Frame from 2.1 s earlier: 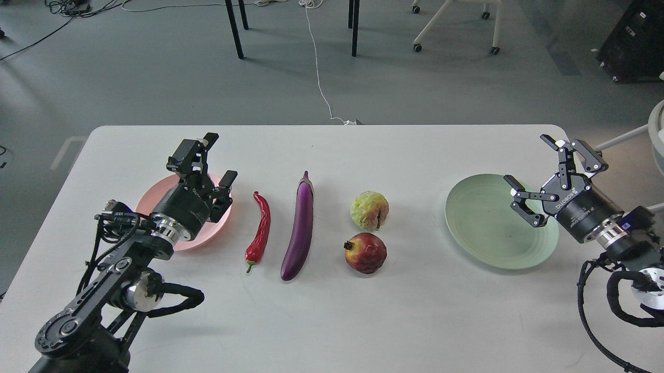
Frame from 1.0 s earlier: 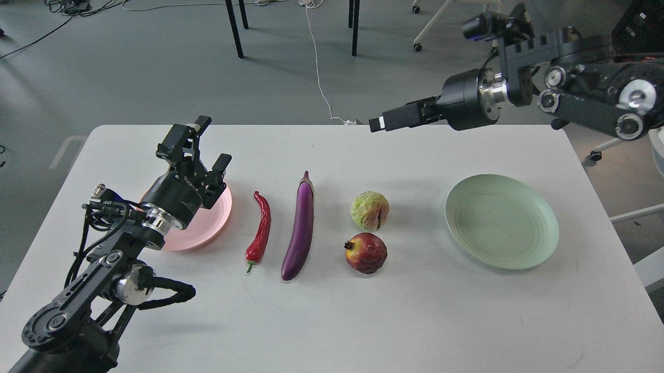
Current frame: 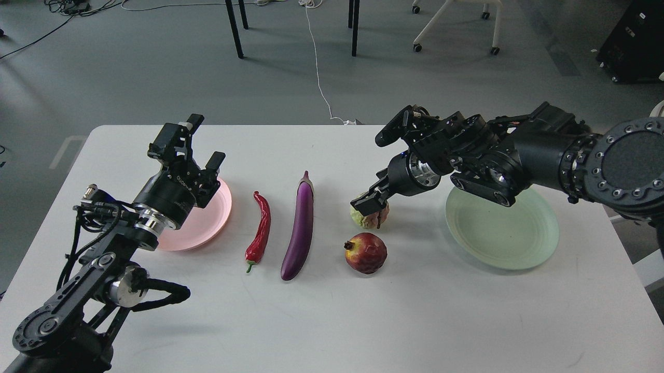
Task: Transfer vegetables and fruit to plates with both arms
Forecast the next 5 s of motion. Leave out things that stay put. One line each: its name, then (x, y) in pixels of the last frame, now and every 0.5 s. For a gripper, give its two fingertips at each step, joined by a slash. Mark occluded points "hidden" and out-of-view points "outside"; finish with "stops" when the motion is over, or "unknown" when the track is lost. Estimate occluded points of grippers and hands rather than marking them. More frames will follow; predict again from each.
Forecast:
pale green round fruit: (369, 210) (369, 210) (364, 197) (479, 178) (511, 186) (507, 190) (507, 192) hidden hidden (506, 193) (506, 193)
red pomegranate: (365, 253) (365, 253) (365, 253) (365, 253) (365, 253) (365, 253) (365, 253) (365, 253) (379, 243) (478, 186) (511, 226)
robot's right gripper: (356, 206)/(380, 181) (358, 210)/(377, 190) (356, 197)/(366, 187) (483, 157)/(494, 144) (495, 193)/(515, 172) (473, 180)/(499, 152) (375, 245)/(394, 214) (348, 262)/(363, 227) (360, 255)/(366, 242) (459, 189)/(466, 175) (505, 235)/(526, 206)

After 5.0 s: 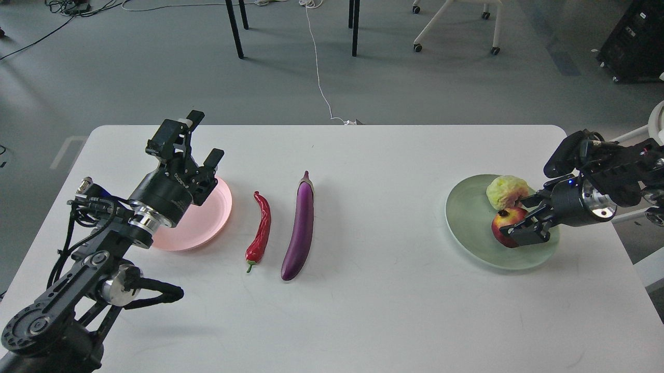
red pomegranate: (511, 227) (500, 230) stops
purple eggplant: (300, 228) (300, 228) (300, 228) (300, 228) (300, 228) (300, 228) (303, 227) (307, 215) (246, 178) (191, 208) (172, 221)
robot's left gripper: (203, 115)/(224, 151) (191, 103)/(211, 139) (294, 149)/(278, 163) (348, 189)/(316, 167) (327, 212)/(297, 190) (322, 217)/(292, 197) (316, 217)/(305, 212) (339, 205)/(336, 205) (229, 167)/(225, 167) (188, 209)/(154, 204) (228, 175)/(193, 167)
robot's right gripper: (504, 235)/(526, 206) (463, 168)/(490, 163) (512, 103)/(484, 142) (542, 103)/(508, 141) (558, 104)/(523, 142) (555, 108)/(521, 145) (556, 109)/(522, 147) (556, 112)/(523, 150) (552, 113)/(519, 151) stops

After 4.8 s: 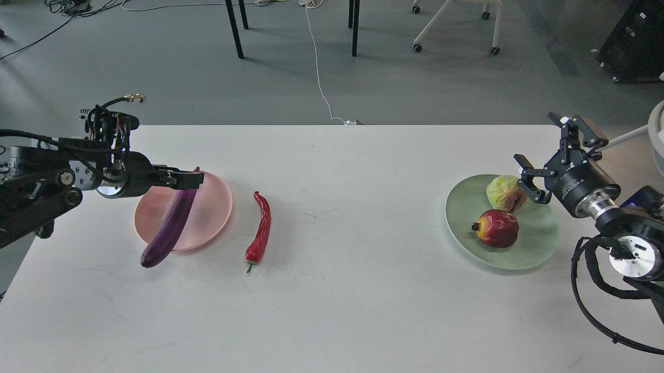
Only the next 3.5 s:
red chili pepper: (260, 231) (260, 231) (260, 231) (260, 231) (252, 212) (207, 215) stops
robot's left gripper: (199, 185)/(161, 180) (287, 217)/(253, 206) (281, 237)/(248, 226) (271, 243)/(254, 236) (261, 231)/(256, 230) (208, 216)/(177, 210) (240, 151)/(208, 160) (203, 50)/(223, 92)
robot's right gripper: (550, 115)/(518, 153) (552, 117)/(520, 155) (552, 122)/(521, 159) (552, 122)/(521, 159) (553, 122)/(522, 159) (552, 123)/(521, 160) (555, 114)/(522, 152) (524, 71)/(492, 111)

